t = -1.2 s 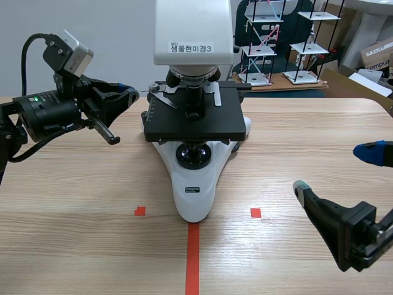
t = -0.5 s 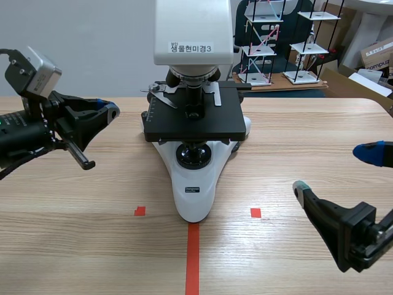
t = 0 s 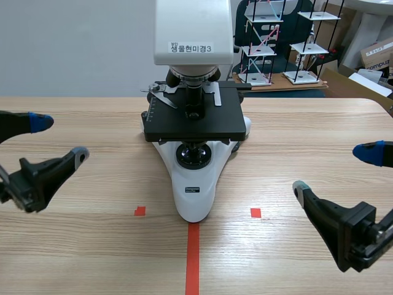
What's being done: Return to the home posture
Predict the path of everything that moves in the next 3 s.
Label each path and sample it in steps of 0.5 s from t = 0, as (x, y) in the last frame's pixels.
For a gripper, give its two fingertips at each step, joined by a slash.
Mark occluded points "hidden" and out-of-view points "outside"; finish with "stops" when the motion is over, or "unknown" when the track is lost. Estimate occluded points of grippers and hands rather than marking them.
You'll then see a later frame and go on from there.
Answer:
robot's left gripper: (60, 122)/(87, 146) (40, 154)/(81, 200) (38, 153)/(82, 201) (38, 153)/(81, 201) (36, 147)/(80, 195) stops

